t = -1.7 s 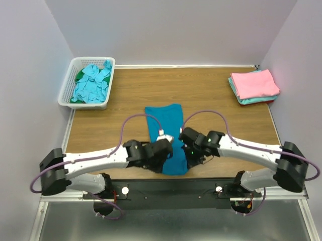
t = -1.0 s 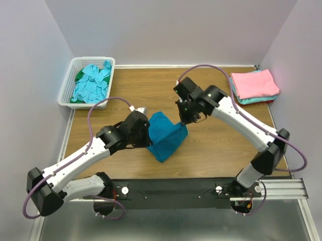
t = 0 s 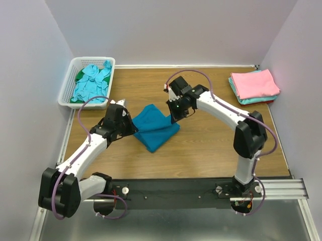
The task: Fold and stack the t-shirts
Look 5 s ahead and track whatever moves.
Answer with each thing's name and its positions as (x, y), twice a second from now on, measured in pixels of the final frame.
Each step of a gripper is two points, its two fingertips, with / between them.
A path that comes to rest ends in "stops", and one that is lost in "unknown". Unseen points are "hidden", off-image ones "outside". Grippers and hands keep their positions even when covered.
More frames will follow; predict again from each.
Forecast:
teal blue t-shirt: (155, 128) (161, 140) (168, 153) (162, 140) (161, 132) (160, 126) (159, 119) (158, 113) (159, 118) (161, 129) (160, 134)
robot's left gripper: (137, 130)/(137, 130) (154, 153)/(154, 153) (157, 183)/(157, 183) (142, 136)/(142, 136) (144, 125)/(144, 125) (144, 124)/(144, 124) (141, 109)/(141, 109) (143, 107)/(143, 107) (144, 130)/(144, 130) (146, 164)/(146, 164) (137, 123)/(137, 123)
robot's right gripper: (173, 122)/(173, 122) (187, 156)/(187, 156) (192, 175)/(192, 175) (179, 127)/(179, 127) (178, 124)/(178, 124) (177, 121)/(177, 121) (175, 105)/(175, 105) (175, 108)/(175, 108) (183, 129)/(183, 129) (188, 170)/(188, 170) (177, 113)/(177, 113)

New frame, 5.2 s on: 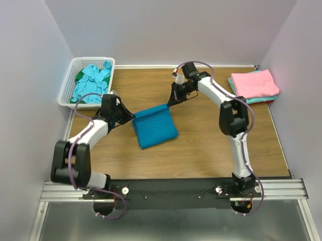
robot's left gripper: (134, 115)/(134, 115) (134, 118)/(134, 118) (133, 124)/(133, 124) (122, 116)/(128, 110) (136, 121)/(137, 121) (134, 113)/(136, 112) (121, 101)/(130, 97) (114, 108)/(125, 107) (114, 108)/(125, 107) (121, 111)/(129, 108) (132, 110)/(137, 107)
robot's right gripper: (168, 106)/(168, 106) (168, 110)/(168, 110) (166, 104)/(167, 105) (168, 100)/(173, 101) (147, 107)/(150, 108) (146, 107)/(149, 109) (155, 114)/(157, 116) (160, 124)/(163, 127) (145, 135)/(148, 138) (146, 113)/(148, 116) (145, 103)/(148, 106)

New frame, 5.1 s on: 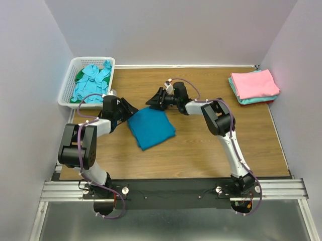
teal blue t-shirt: (151, 128) (153, 126) (153, 126) (153, 126) (153, 126) (153, 126) (153, 126) (153, 126) (158, 124) (170, 118) (194, 109)
robot's left gripper: (132, 113)/(137, 109) (125, 116)/(130, 111) (153, 109)/(163, 110) (176, 132)/(182, 137) (172, 134)/(177, 139) (172, 136)/(172, 136) (173, 131)/(173, 131) (172, 132)/(172, 132) (171, 131)/(174, 133) (154, 105)/(167, 110) (123, 104)/(140, 105)
robot's right gripper: (147, 104)/(150, 107) (156, 103)/(159, 107) (185, 100)/(196, 104) (205, 114)/(220, 118) (205, 120)/(220, 123) (199, 123)/(213, 128) (183, 117)/(192, 125) (164, 119)/(170, 127) (167, 129)/(167, 129) (180, 121)/(180, 121) (207, 106)/(207, 106)

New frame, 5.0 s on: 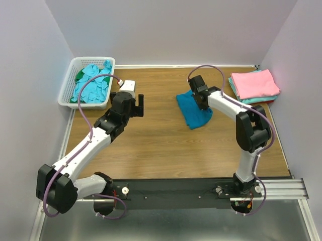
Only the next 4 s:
teal blue t-shirt: (194, 109) (215, 101) (230, 83) (245, 77) (248, 83) stops
robot's left gripper: (123, 104)/(140, 105) (120, 103)/(137, 103) (122, 103)/(138, 104) (124, 107)/(140, 108) (126, 111)/(142, 113) (127, 111)/(142, 113) (116, 101)/(133, 101) (94, 106)/(112, 101) (88, 117)/(104, 112)
robot's right gripper: (207, 106)/(207, 106) (227, 93)/(227, 93) (238, 78)/(238, 78) (259, 75)/(259, 75) (258, 85)/(261, 85) (265, 82)/(277, 82) (278, 73)/(296, 83) (267, 103)/(286, 114) (256, 117)/(273, 126)

